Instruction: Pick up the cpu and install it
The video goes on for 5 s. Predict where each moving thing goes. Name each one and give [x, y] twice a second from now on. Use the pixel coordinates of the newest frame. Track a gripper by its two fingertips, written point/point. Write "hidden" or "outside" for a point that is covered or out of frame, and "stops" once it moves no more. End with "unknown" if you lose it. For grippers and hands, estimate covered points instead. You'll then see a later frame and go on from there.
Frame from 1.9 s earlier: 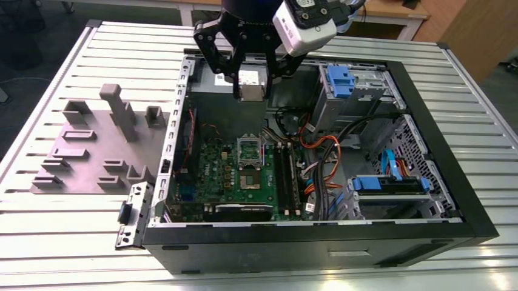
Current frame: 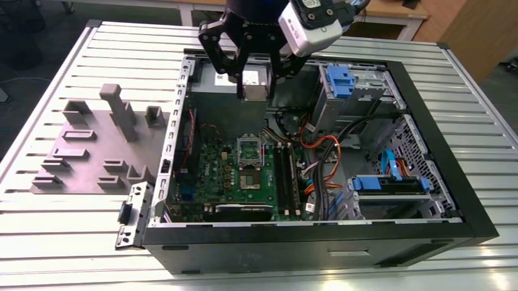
silver square CPU: [255, 93] [255, 94] [256, 95] [256, 96] [256, 98] [256, 100] [256, 101] [256, 103] [255, 110] [254, 118] [254, 119]
gripper: [270, 97]/[244, 97] [270, 97]/[244, 97] [271, 98]/[244, 99] [271, 101]/[244, 101] [271, 101]/[244, 101] [271, 104]/[244, 104] [271, 104]/[244, 104] [271, 106]/[244, 106] [271, 113]/[244, 114] [270, 123]/[244, 122] [270, 124]/[244, 124]

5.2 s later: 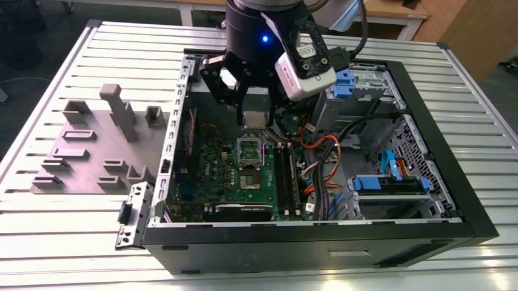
silver square CPU: [254, 120] [254, 121] [254, 123] [254, 125] [254, 127] [253, 129] [253, 133] [253, 136] stops
gripper: [270, 124]/[244, 124] [270, 125]/[244, 124] [269, 127]/[244, 126] [269, 130]/[244, 129] [269, 131]/[244, 130] [269, 132]/[244, 132] [268, 136]/[244, 136] [268, 140]/[244, 140] stops

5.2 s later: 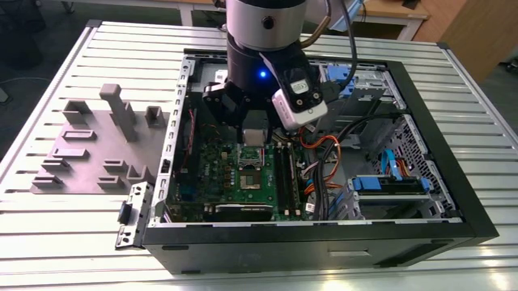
silver square CPU: [253, 137] [254, 141] [254, 144] [254, 146] [254, 148] [254, 150] [254, 152] [254, 152] [254, 154] [253, 157] [253, 160]
gripper: [268, 141]/[244, 141] [268, 144]/[245, 144] [268, 148]/[245, 148] [269, 151]/[246, 151] [268, 154]/[246, 154] [268, 155]/[246, 155] [268, 155]/[246, 155] [268, 155]/[246, 155] [268, 157]/[246, 157] [268, 160]/[246, 160] [268, 163]/[247, 163]

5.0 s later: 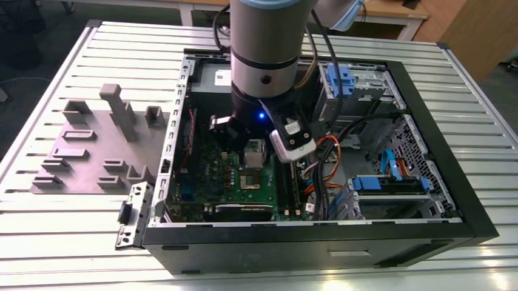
silver square CPU: [253, 160] [253, 161] [253, 162] [253, 164] [253, 167] [253, 169] [253, 171] stops
gripper: [268, 163]/[247, 163] [268, 164]/[247, 164] [268, 165]/[247, 165] [268, 167]/[247, 167] [267, 169]/[246, 170] [267, 172]/[246, 172] stops

